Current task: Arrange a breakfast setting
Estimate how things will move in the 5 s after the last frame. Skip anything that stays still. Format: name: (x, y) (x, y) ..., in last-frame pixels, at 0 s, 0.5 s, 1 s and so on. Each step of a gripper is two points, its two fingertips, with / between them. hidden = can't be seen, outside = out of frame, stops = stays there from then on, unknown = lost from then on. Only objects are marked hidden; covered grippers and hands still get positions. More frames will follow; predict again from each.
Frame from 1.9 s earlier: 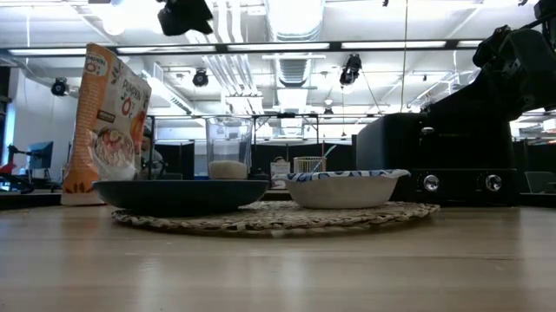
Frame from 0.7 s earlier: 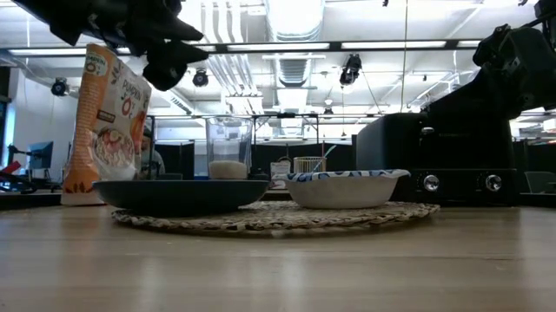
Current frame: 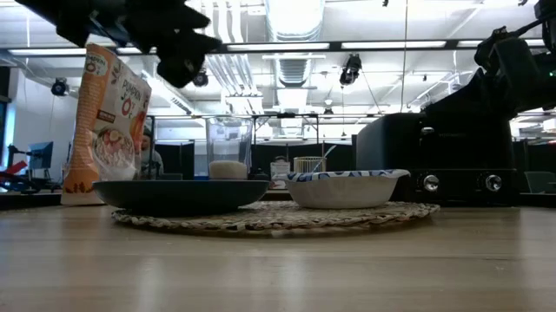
orange and white cereal bag: (108, 128) (108, 128) (108, 128) (108, 128) (108, 128) (108, 128) (108, 128) (110, 128) (116, 125) (130, 111) (152, 76)
robot's left gripper: (217, 42)/(208, 25) (203, 60)/(198, 44) (178, 98)/(179, 86) (101, 109)/(108, 104) (47, 117)/(61, 118) (56, 111)/(88, 114) (73, 115)/(106, 119) (77, 129)/(110, 134) (95, 139)/(96, 140) (113, 106)/(113, 106) (146, 43)/(146, 43)
robot's right gripper: (428, 111)/(428, 115) (451, 108)/(457, 109) (445, 110)/(450, 112) stops

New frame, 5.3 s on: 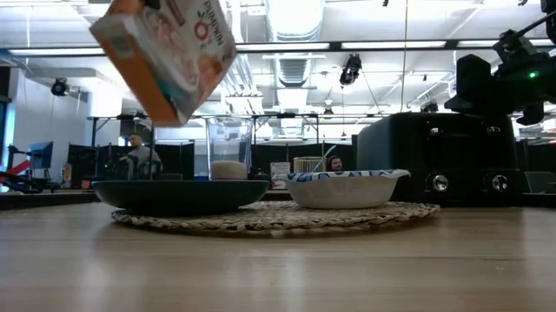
orange and white cereal bag: (167, 49) (198, 17) (207, 16) (195, 28) (181, 48) (205, 45) (248, 30) (256, 38) (243, 56) (259, 29) (276, 22)
robot's left gripper: (157, 9)/(157, 9) outside outside outside outside outside outside outside outside outside outside

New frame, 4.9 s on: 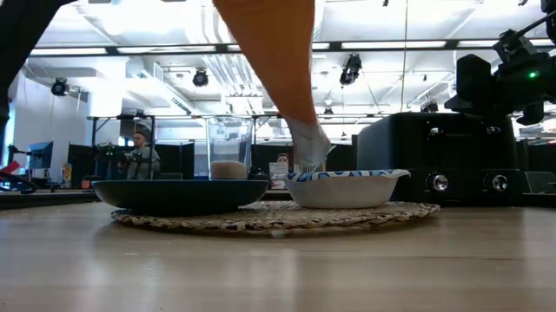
orange and white cereal bag: (271, 22) (297, 23) (314, 24) (328, 24) (327, 23) (325, 16) (324, 8) (322, 7) (320, 7) (325, 6) (332, 5)

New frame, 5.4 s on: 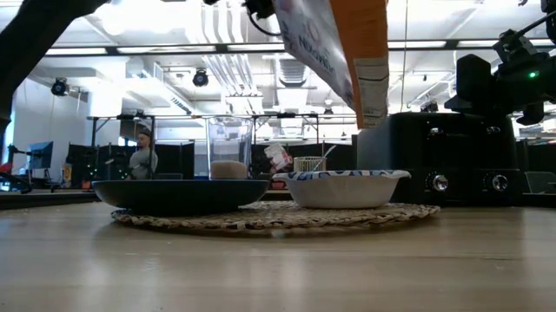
orange and white cereal bag: (337, 3) (308, 3) (202, 71) (180, 67) (145, 66) (117, 65) (113, 69) (111, 68) (117, 63) (118, 73) (115, 94)
robot's left gripper: outside outside outside (160, 1)/(160, 1) outside (98, 9)/(98, 9) (102, 22)/(102, 22) (98, 21)/(98, 21) (102, 15)/(102, 15) (119, 39)/(119, 39) (113, 96)/(113, 96)

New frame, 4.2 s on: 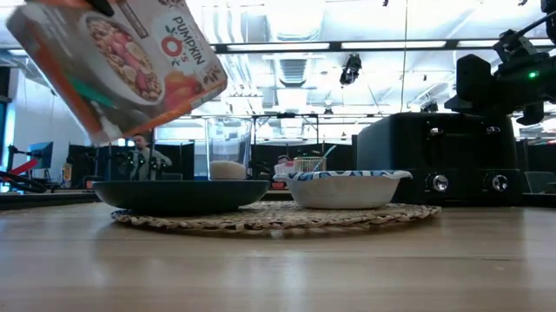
orange and white cereal bag: (120, 61) (117, 82) (114, 103) (110, 120) (108, 124) (110, 127) stops
robot's left gripper: (112, 15)/(112, 15) (117, 62)/(117, 62) (109, 107)/(109, 107) (100, 119)/(100, 119) (93, 131)/(96, 132) (83, 134)/(98, 136) (75, 142)/(95, 145) (93, 141)/(111, 142) (120, 142)/(137, 142) (137, 134)/(153, 135) (139, 133)/(153, 134)

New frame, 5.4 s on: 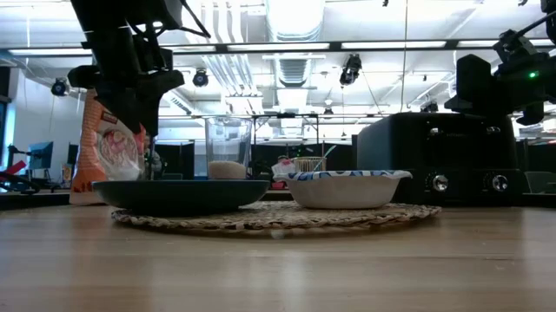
robot's left gripper: (139, 133)/(153, 135) (139, 133)/(153, 135) (142, 130)/(156, 133) (136, 138)/(149, 139) (150, 133)/(160, 135) (151, 131)/(162, 133) (152, 129)/(163, 132) (148, 130)/(158, 133) (142, 130)/(152, 134) stops
robot's right gripper: (444, 110)/(449, 112) (444, 110)/(449, 112) (435, 111)/(439, 113) (423, 86)/(426, 90) (409, 49)/(411, 54) (417, 39)/(420, 47) (402, 44)/(413, 53) (399, 82)/(411, 84) (380, 107)/(394, 108) (369, 132)/(381, 131) (372, 121)/(383, 122)

